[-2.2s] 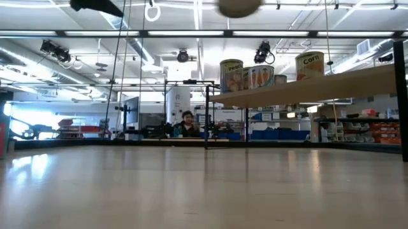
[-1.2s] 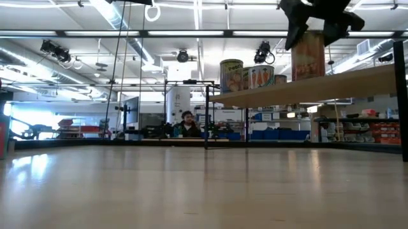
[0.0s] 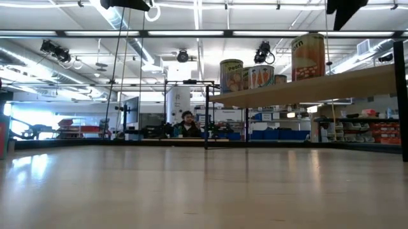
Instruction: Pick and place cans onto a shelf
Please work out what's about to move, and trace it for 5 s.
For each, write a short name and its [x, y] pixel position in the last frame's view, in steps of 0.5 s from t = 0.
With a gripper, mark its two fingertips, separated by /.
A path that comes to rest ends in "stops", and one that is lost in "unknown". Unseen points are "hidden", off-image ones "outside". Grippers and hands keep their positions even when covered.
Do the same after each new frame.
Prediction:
orange corn can: [308, 58] [308, 58] [304, 58] [300, 59] stops
teal and pink can: [2, 137] [2, 137] [2, 137] [2, 137] [2, 137] [2, 137] [2, 137] [2, 137] [2, 137] [22, 137] [71, 138]
robot's left gripper: [149, 10]/outside [149, 9]/outside [150, 8]/outside [148, 10]/outside [148, 10]/outside [148, 10]/outside outside outside outside outside [108, 99]/[108, 99]
robot's right gripper: [330, 13]/[337, 29] [322, 43]/[329, 55] [300, 45]/[312, 56] [292, 43]/[304, 55] [294, 44]/[306, 55] [284, 29]/[298, 42] outside outside outside outside outside/[220, 14]

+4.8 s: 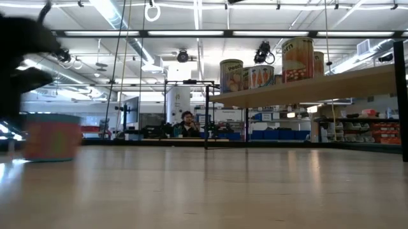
teal and pink can: [52, 137] [101, 138] [140, 139] [140, 139] [143, 139] [220, 98] [296, 58] [357, 30] [359, 50] [359, 66] [360, 65]
robot's left gripper: [1, 134]/[0, 135] [153, 75]/[153, 75] [112, 36]/[114, 36] [95, 32]/[101, 32] [93, 33]/[98, 35] [93, 33]/[99, 32] [105, 9]/outside outside outside outside outside
robot's right gripper: outside/[229, 3] [193, 7]/[201, 28] [125, 13]/[141, 42] [123, 115]/[146, 122] [133, 141]/[153, 143] [134, 64]/[153, 83] outside/[263, 12] [360, 30]/[359, 42] [357, 69]/[360, 72] [357, 73]/[363, 73] [360, 66]/[361, 68]

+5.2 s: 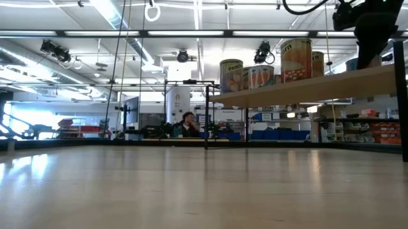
green peas can: hidden hidden hidden hidden hidden hidden hidden hidden [394, 48] [384, 50] [371, 53]
robot's right gripper: [363, 69]/[364, 71] [349, 48]/[355, 53] outside outside outside outside outside outside outside outside [336, 12]/[336, 12]

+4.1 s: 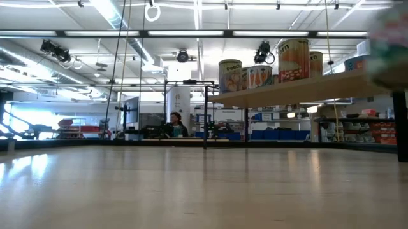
green peas can: [394, 48] [381, 51] [368, 53] [356, 55] [352, 56] stops
robot's left gripper: outside outside outside outside outside outside outside [148, 0]/outside [137, 1]/outside outside outside
robot's right gripper: outside outside [339, 20]/[339, 20] [351, 44]/[352, 45] [338, 39]/[342, 42] [307, 12]/[311, 17] outside outside outside outside outside

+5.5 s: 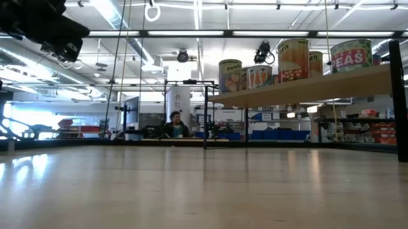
robot's left gripper: [88, 29]/[86, 28] [86, 43]/[84, 42] [79, 43]/[76, 42] [82, 24]/[80, 22] [67, 12]/[64, 11] [58, 10]/[54, 8] stops

